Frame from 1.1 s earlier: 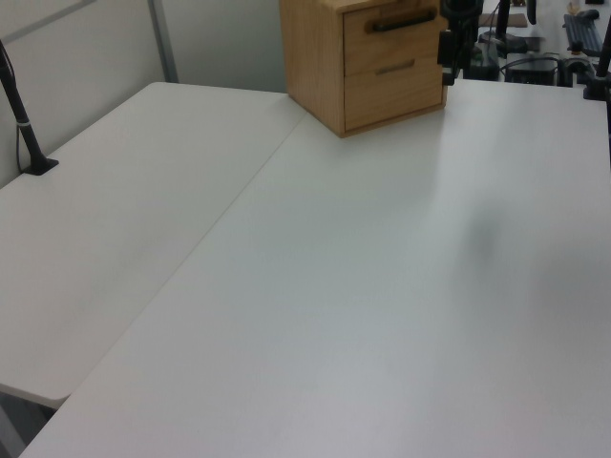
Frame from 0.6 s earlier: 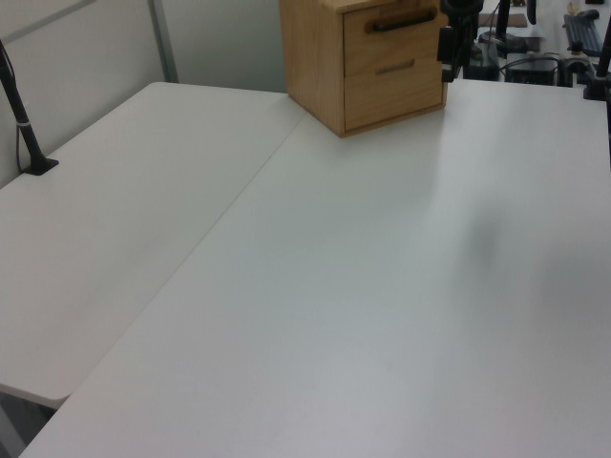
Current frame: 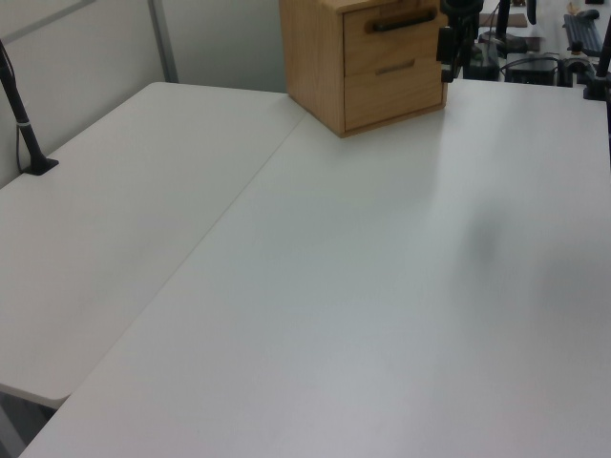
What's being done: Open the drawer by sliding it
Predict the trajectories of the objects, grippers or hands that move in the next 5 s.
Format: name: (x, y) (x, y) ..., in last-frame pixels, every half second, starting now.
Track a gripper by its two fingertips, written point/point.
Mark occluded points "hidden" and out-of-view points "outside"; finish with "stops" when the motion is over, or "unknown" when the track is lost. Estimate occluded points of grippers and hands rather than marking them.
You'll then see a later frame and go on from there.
gripper: (462, 67)/(446, 82) (460, 69)/(446, 85) (465, 60)/(448, 75) (463, 54)/(429, 61) (452, 51)/(431, 63) (448, 32)/(446, 50) (431, 25)/(434, 51) (420, 16)/(426, 46) (406, 10)/(411, 40) (399, 17)/(402, 39) (401, 15)/(404, 27)

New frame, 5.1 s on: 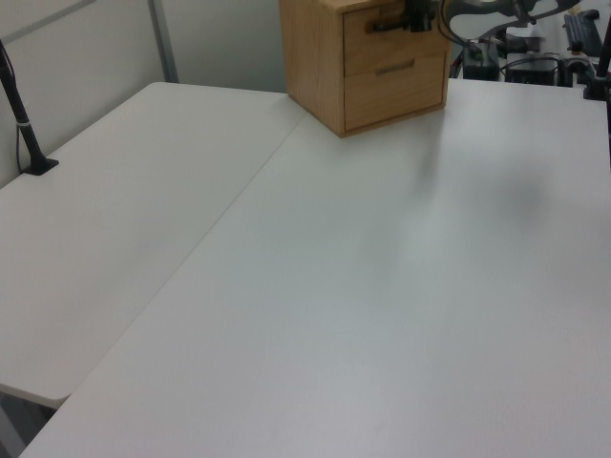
wooden drawer with black handle: (394, 35) (394, 35) (394, 35) (398, 37) (408, 41) (417, 45) stops
gripper: (401, 15)/(404, 26) (402, 17)/(405, 27) (404, 21)/(406, 27) (407, 21)/(409, 28) (424, 28)/(426, 34) (449, 19)/(450, 22) (455, 20)/(457, 23) (454, 24)/(458, 32) (445, 23)/(450, 38) (437, 24)/(437, 43) (443, 56)/(427, 76)

